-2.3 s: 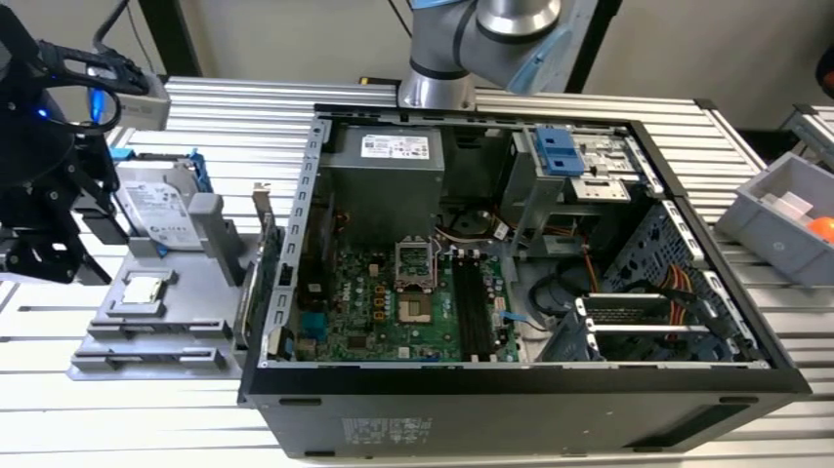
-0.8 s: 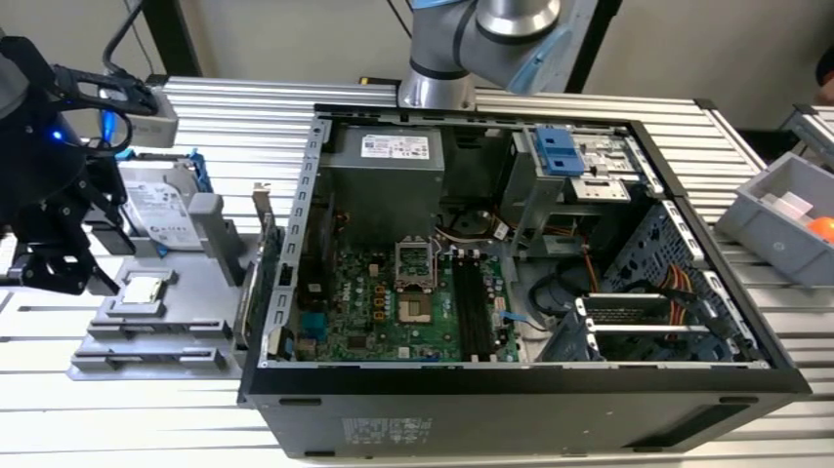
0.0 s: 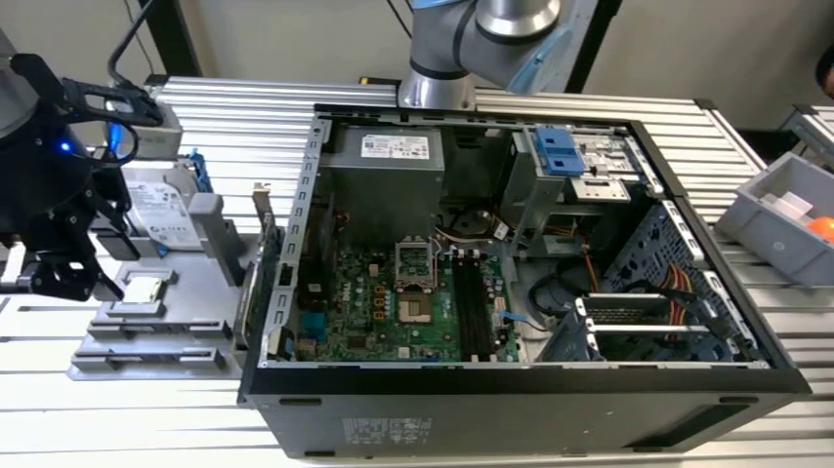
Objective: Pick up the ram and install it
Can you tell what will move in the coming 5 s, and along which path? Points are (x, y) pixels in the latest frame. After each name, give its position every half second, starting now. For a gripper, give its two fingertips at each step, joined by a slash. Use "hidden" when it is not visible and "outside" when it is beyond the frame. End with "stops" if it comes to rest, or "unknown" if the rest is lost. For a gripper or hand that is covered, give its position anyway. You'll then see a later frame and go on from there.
gripper: (129, 231)/(93, 314) (131, 234)/(95, 318) (131, 241)/(95, 325) (131, 246)/(96, 330) (134, 250)/(100, 334) (138, 255)/(104, 338) (141, 260)/(107, 343) (143, 265)/(111, 348) (146, 271)/(114, 353) (149, 277)/(117, 358) (150, 282)/(119, 363)

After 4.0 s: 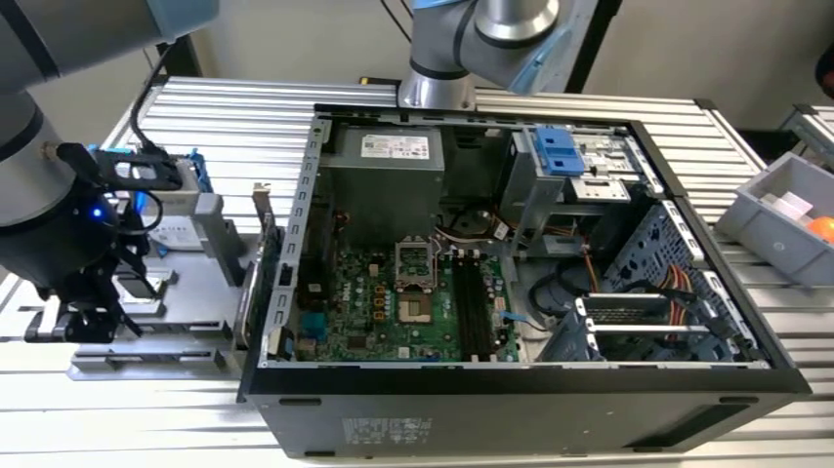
gripper: (146, 271)/(114, 353) (149, 277)/(117, 358) (150, 282)/(119, 363) (152, 287)/(120, 368) (152, 294)/(120, 375) (151, 303)/(119, 386) (152, 308)/(120, 391) (154, 311)/(123, 393) (157, 314)/(127, 396) stops

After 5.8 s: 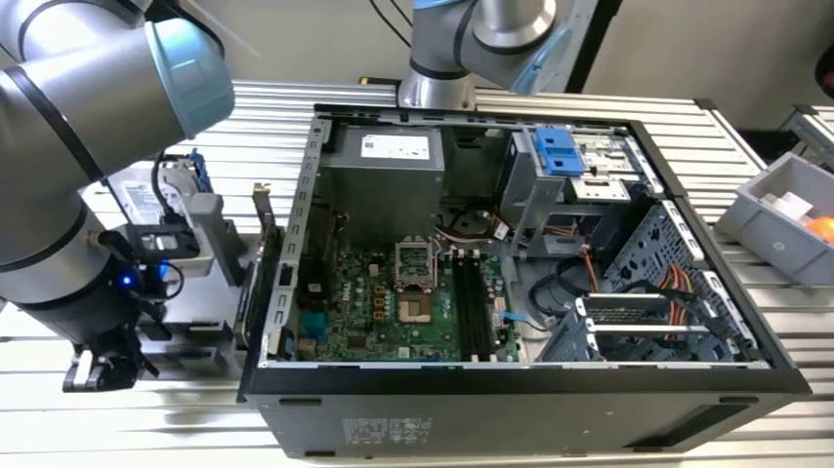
gripper: (161, 316)/(133, 394) (162, 316)/(134, 394) (162, 316)/(134, 394) (153, 358)/(153, 358) (153, 358)/(153, 358) (153, 358)/(153, 358) (153, 358)/(153, 358) (153, 358)/(153, 358) (151, 355)/(151, 355) (147, 351)/(147, 351) (144, 347)/(144, 347)

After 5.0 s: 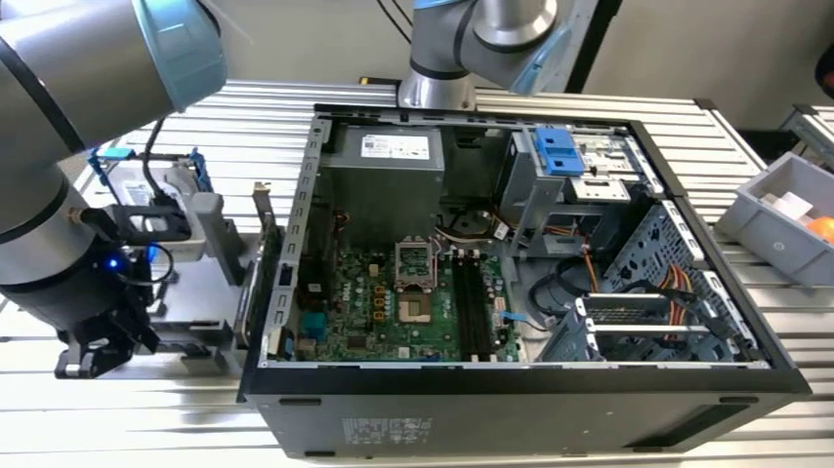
RAM stick: (138, 347) (135, 343) (132, 339) (130, 337) (127, 334) (124, 331) (122, 328) (119, 325) (115, 321) (112, 317) (109, 313)
gripper: (144, 347)/(144, 347) (141, 343)/(141, 343) (138, 340)/(138, 340) (135, 337)/(135, 337) (132, 334)/(132, 334) (130, 330)/(130, 330) (128, 327)/(128, 327) (124, 322)/(124, 322) (120, 318)/(120, 318) (117, 314)/(117, 314) (114, 310)/(114, 310)

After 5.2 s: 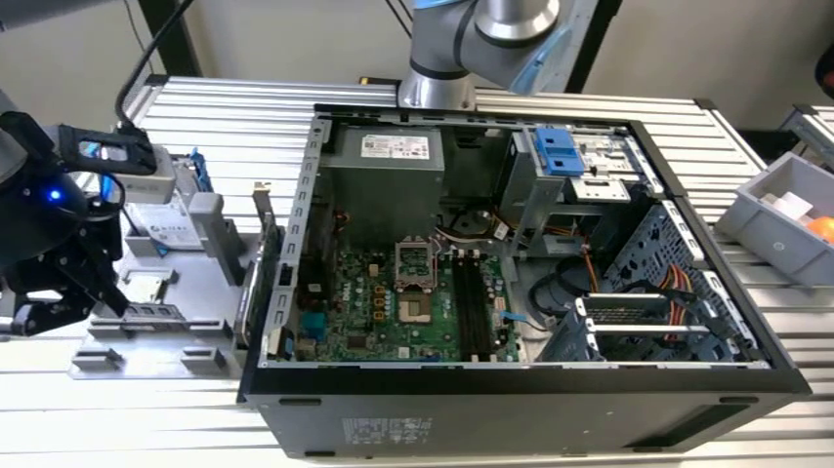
RAM stick: (108, 312) (104, 308) (100, 304) (97, 299) (93, 294) (89, 290) (85, 283) (79, 277) (74, 272) (69, 266) (64, 261)
gripper: (112, 309)/(112, 309) (108, 304)/(108, 304) (105, 300)/(105, 300) (101, 296)/(101, 296) (97, 292)/(97, 292) (93, 287)/(93, 287) (88, 281)/(88, 281) (83, 275)/(83, 275) (78, 269)/(78, 269) (73, 263)/(73, 263) (68, 258)/(68, 258)

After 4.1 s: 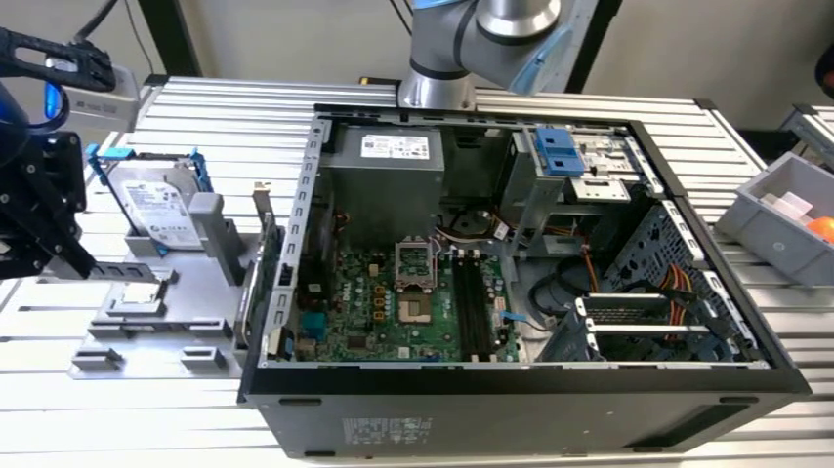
RAM stick: (73, 270) (68, 265) (63, 260) (57, 254) (52, 248) (49, 244) (53, 243) (60, 243) (73, 244) (87, 244) (101, 244)
gripper: (77, 268)/(77, 268) (72, 262)/(72, 262) (67, 257)/(67, 257) (60, 249)/(60, 249) (55, 244)/(55, 244) (54, 242)/(54, 242) (55, 242)/(55, 242) (67, 242)/(67, 242) (81, 243)/(81, 243) (96, 243)/(96, 243) (111, 243)/(111, 243)

